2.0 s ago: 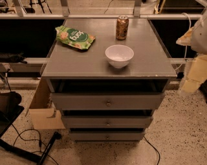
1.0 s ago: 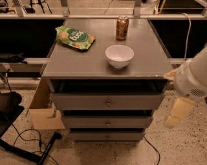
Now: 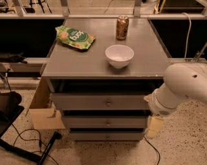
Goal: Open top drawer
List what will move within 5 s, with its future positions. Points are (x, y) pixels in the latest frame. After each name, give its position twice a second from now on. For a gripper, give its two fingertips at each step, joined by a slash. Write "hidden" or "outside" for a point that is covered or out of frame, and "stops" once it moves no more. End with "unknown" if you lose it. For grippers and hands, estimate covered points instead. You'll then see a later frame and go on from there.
gray wooden drawer: (108, 95) (108, 95) (108, 95) (108, 95) (108, 95) (108, 96) (108, 96) (108, 97) (108, 98) (108, 99) (108, 100)
robot gripper: (144, 98)/(149, 137) (142, 93)/(149, 130) (139, 91)/(145, 125) (135, 90)/(140, 121) (132, 92)/(135, 115) (132, 94)/(135, 110) (132, 94)/(136, 107) (133, 95)/(136, 108) (133, 97)/(136, 108) (134, 99)/(137, 108) (136, 101)/(138, 109)

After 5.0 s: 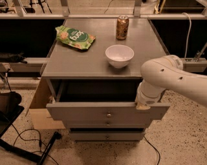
gray wooden drawer: (108, 100) (108, 101) (108, 102) (108, 102) (108, 102) (108, 102) (108, 102) (108, 102) (108, 102) (108, 104) (108, 106)
robot gripper: (136, 101)/(138, 109) (138, 103)/(140, 111) (140, 105)/(142, 113) (140, 104)/(143, 114) (136, 98)/(141, 113) (138, 93)/(145, 124) (143, 94)/(149, 130) (142, 99)/(147, 130) (141, 103)/(146, 129) (141, 110)/(144, 127) (141, 115)/(143, 124)

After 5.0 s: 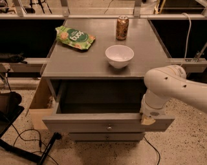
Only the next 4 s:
gray wooden drawer: (108, 106) (109, 109) (109, 111) (109, 113) (109, 115) (109, 118) (109, 120) stops
robot gripper: (141, 115)/(143, 124) (143, 120)/(147, 130) (145, 122)/(148, 134) (147, 126)/(151, 139) (149, 131)/(154, 143) (152, 136)/(156, 150) (153, 140)/(159, 154) (154, 138)/(160, 157) (154, 133)/(165, 164)

